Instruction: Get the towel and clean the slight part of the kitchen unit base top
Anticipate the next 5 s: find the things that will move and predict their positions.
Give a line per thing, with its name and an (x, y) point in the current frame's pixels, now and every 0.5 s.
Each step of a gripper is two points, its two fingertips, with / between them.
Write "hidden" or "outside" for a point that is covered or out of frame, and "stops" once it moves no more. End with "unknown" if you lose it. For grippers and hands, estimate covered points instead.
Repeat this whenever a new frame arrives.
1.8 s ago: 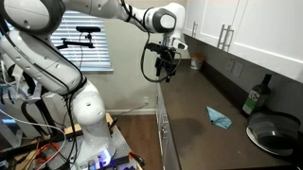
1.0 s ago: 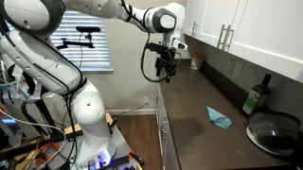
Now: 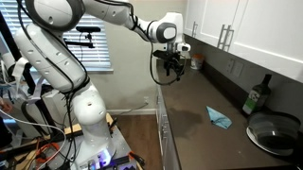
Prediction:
gripper: (178, 81)/(168, 76) (187, 86)/(177, 81) (192, 94)/(183, 88) (196, 95)/(186, 89) (204, 104)/(195, 98) (211, 108)/(202, 101) (215, 109)/(206, 102) (217, 110)/(208, 103) (220, 113)/(211, 106) (224, 119)/(216, 111) (224, 120)/(220, 117)

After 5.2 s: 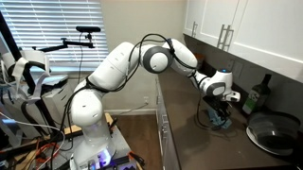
light blue towel: (219, 119) (220, 121) (222, 124) (221, 127) (213, 127) (206, 126) (199, 124) (192, 119) (186, 113) (182, 109) (182, 105)
gripper: (223, 120)/(220, 118) (222, 122)/(222, 121) (224, 125)/(224, 125) (224, 129)/(224, 129) (214, 130)/(214, 129) (207, 129)/(206, 128) (200, 126)/(200, 126) (195, 122)/(195, 121) (188, 115)/(188, 115) (184, 111)/(184, 110) (184, 106)/(184, 106)

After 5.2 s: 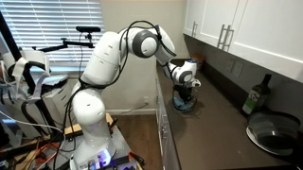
light blue towel: (182, 104) (186, 102) (190, 99) (196, 101) (204, 105) (212, 110) (217, 115) (220, 121) (215, 123) (207, 123) (201, 120)
gripper: (185, 104)/(184, 104) (188, 101)/(187, 101) (193, 99)/(193, 99) (202, 101)/(202, 101) (210, 106)/(210, 106) (215, 111)/(215, 111) (219, 116)/(219, 116) (222, 122)/(222, 122) (217, 125)/(217, 124) (209, 125)/(208, 125) (202, 122)/(202, 122)

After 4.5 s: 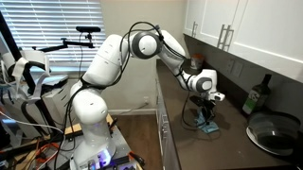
light blue towel: (206, 123) (200, 120) (194, 116) (188, 112) (183, 107) (180, 103) (183, 101) (187, 100) (192, 98) (202, 104) (212, 109)
gripper: (208, 125)/(208, 124) (202, 122)/(202, 122) (196, 118)/(195, 117) (190, 114)/(190, 114) (185, 109)/(185, 109) (182, 105)/(182, 105) (183, 102)/(183, 102) (187, 100)/(187, 99) (195, 99)/(195, 99) (204, 103)/(204, 103) (214, 111)/(214, 110)

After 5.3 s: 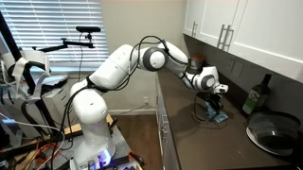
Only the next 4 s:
light blue towel: (216, 113) (218, 119) (214, 122) (207, 120) (200, 116) (191, 112) (187, 110) stops
gripper: (218, 114)/(218, 114) (220, 120)/(219, 120) (215, 123)/(215, 123) (209, 121)/(209, 121) (201, 117)/(200, 117) (194, 114)/(192, 113) (193, 114)/(186, 111) (192, 111)/(182, 107) (191, 108)/(182, 104)

